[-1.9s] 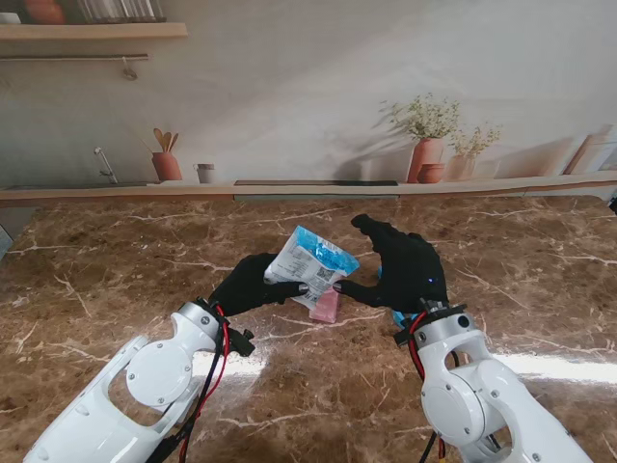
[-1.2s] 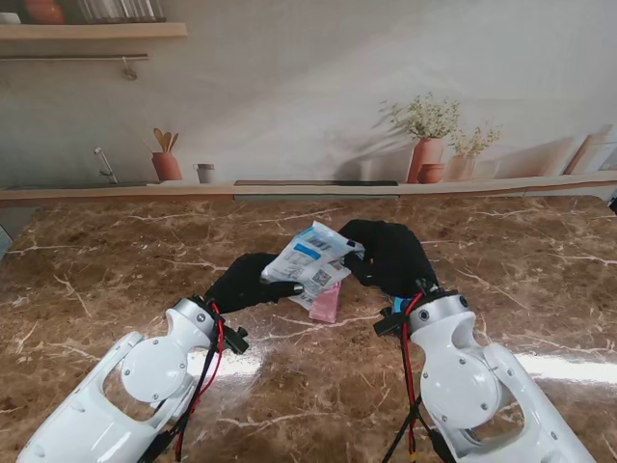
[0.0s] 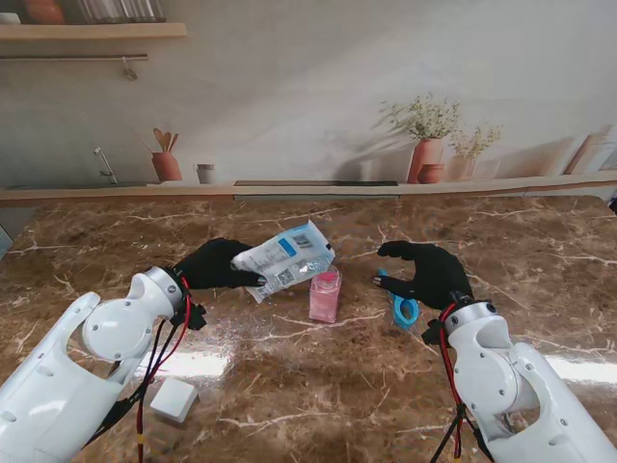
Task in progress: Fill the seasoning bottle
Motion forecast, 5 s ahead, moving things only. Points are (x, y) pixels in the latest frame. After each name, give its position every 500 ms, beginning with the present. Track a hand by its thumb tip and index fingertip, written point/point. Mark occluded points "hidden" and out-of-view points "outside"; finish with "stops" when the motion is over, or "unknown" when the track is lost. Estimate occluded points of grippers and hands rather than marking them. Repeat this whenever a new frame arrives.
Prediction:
white and blue seasoning bag: (285, 260) (281, 258) (287, 255) (292, 254) (295, 253) (299, 251) (300, 251) (301, 251) (303, 245) (313, 237) (322, 250)
left hand: (264, 281)/(260, 253) (255, 274)/(258, 248) (260, 266)/(266, 242) (265, 261)/(273, 239) (268, 258)/(279, 237) (272, 255)/(284, 234) (274, 253)/(287, 231) (275, 253)/(287, 232) (277, 253)/(283, 231) (298, 260)/(291, 238) (315, 281)/(301, 258)
right hand: (375, 281)/(379, 253) (376, 305)/(381, 279) (378, 311)/(384, 284) (380, 314)/(387, 287) (381, 315)/(387, 288) (381, 316)/(388, 289) (382, 316)/(389, 290) (382, 317)/(389, 291) (382, 318)/(388, 291) (371, 289)/(381, 258) (344, 266)/(356, 229)

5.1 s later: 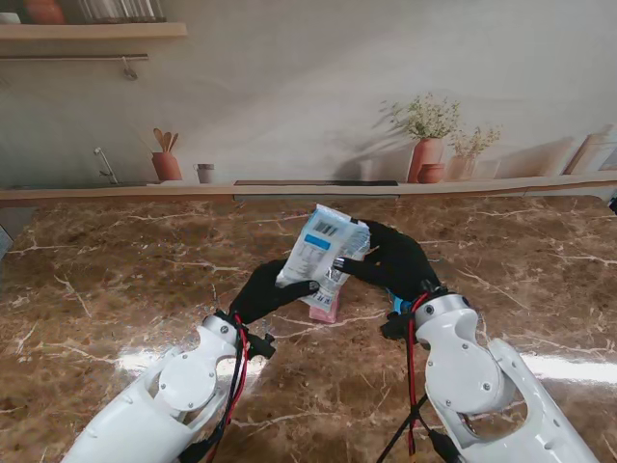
white and blue seasoning bag: (324, 256) (314, 276) (311, 303) (296, 335) (291, 362) (288, 382) (287, 387) (287, 389) (287, 391) (292, 391) (293, 387)
left hand: (317, 287)/(304, 263) (315, 302)/(300, 276) (297, 310)/(297, 273) (297, 333)/(290, 302) (294, 356)/(285, 327) (291, 368)/(285, 344) (287, 366)/(287, 347) (283, 358)/(289, 351) (283, 351)/(291, 357) (285, 370)/(290, 356) (281, 380)/(286, 353)
right hand: (336, 262)/(349, 224) (331, 265)/(325, 242) (323, 290)/(310, 270) (307, 327)/(303, 298) (303, 354)/(302, 325) (300, 372)/(299, 346) (302, 372)/(297, 348) (305, 367)/(297, 350) (307, 365)/(297, 353) (309, 366)/(298, 353) (312, 369)/(301, 349)

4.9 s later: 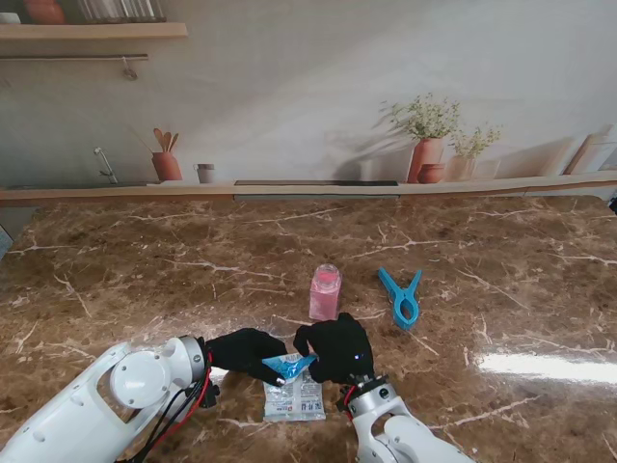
blue plastic spring clip: (401, 297) (401, 297) (401, 297) (401, 297) (401, 297) (401, 297) (401, 297) (401, 298) (398, 302) (389, 308) (388, 301)
left hand: (281, 382)/(286, 353) (281, 371)/(284, 351) (282, 372)/(285, 352) (282, 368)/(285, 352) (282, 363)/(285, 351) (277, 367)/(280, 353) (276, 367)/(279, 353) (275, 367)/(278, 352) (273, 367)/(277, 352) (272, 369)/(276, 351) (270, 362)/(276, 343)
right hand: (311, 367)/(300, 352) (312, 377)/(304, 336) (301, 374)/(302, 349) (309, 371)/(308, 347) (318, 367)/(314, 344) (377, 337)/(386, 296) (411, 314)/(398, 275) (416, 306)/(395, 271) (417, 312)/(401, 289) (413, 316)/(406, 298) (413, 314)/(407, 297)

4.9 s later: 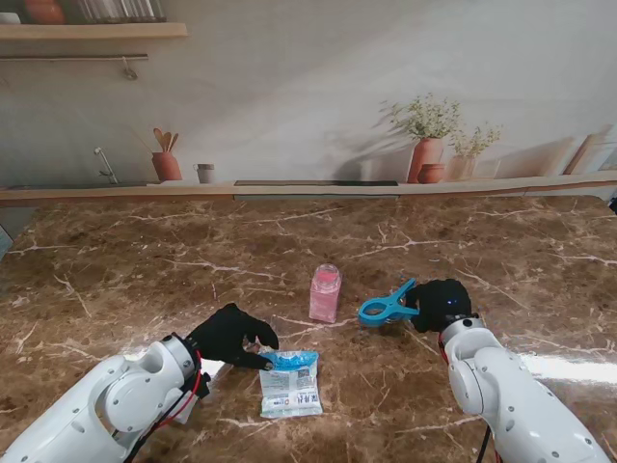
blue plastic spring clip: (389, 306) (386, 279) (368, 262) (338, 262) (330, 265) (330, 263) (329, 268) (329, 272) (328, 276) (330, 278) (332, 282)
left hand: (270, 366)/(277, 347) (270, 341)/(273, 318) (285, 303)/(288, 270) (313, 285)/(316, 254) (322, 279)/(309, 257) (321, 275)/(308, 256) (322, 278)/(309, 258) (321, 280)/(310, 259) (319, 282)/(309, 262) (320, 283)/(311, 265) (322, 288)/(316, 271)
right hand: (413, 317)/(407, 300) (413, 297)/(409, 281) (398, 280)/(392, 263) (370, 280)/(362, 262) (359, 286)/(351, 267) (361, 300)/(383, 225) (342, 302)/(345, 213) (352, 294)/(342, 213) (356, 284)/(337, 230) (358, 282)/(340, 239) (359, 281)/(347, 249)

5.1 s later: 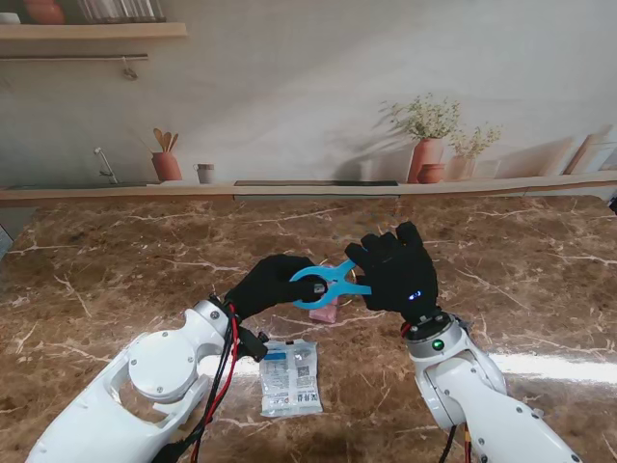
blue plastic spring clip: (333, 283) (341, 284) (346, 289) (343, 293) (343, 294) (343, 295) (344, 295) (345, 298) (346, 311) (349, 334) (339, 347)
left hand: (323, 288)/(317, 272) (293, 289)/(296, 282) (262, 303)/(264, 293) (274, 327)/(276, 321) (278, 339)/(277, 330) (280, 361)/(281, 344) (279, 366)/(282, 346) (278, 366)/(284, 349) (278, 365)/(287, 349) (282, 358)/(292, 345) (289, 355)/(299, 344)
right hand: (359, 281)/(348, 251) (368, 283)/(361, 254) (374, 289)/(368, 262) (371, 292)/(365, 265) (371, 293)/(365, 265) (371, 294)/(365, 266) (372, 294)/(366, 266) (372, 298)/(366, 270) (373, 310)/(367, 284) (375, 331)/(368, 308) (367, 342)/(358, 320)

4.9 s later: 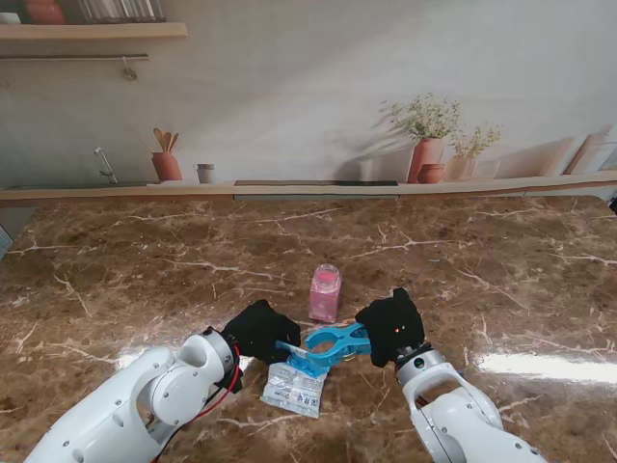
white and blue seasoning bag: (297, 380) (297, 381) (298, 384) (300, 386) (296, 394) (277, 401) (268, 403) stops
blue plastic spring clip: (340, 344) (333, 357) (333, 365) (336, 366) (338, 367) (315, 366) (305, 367) stops
left hand: (288, 355)/(299, 344) (291, 357)/(302, 346) (296, 361)/(306, 352) (298, 360)/(309, 350) (292, 367)/(303, 358) (268, 374)/(282, 365) (257, 379)/(271, 367) (254, 376)/(268, 343) (257, 360)/(264, 324) (254, 358)/(258, 322) (251, 356)/(255, 320)
right hand: (367, 340)/(359, 317) (363, 357)/(353, 332) (363, 385)/(348, 339) (353, 383)/(343, 329) (354, 340)/(355, 289) (351, 320)/(353, 273) (343, 311)/(351, 255) (342, 306)/(350, 254) (337, 309)/(339, 258) (330, 311)/(330, 258) (321, 312)/(313, 261)

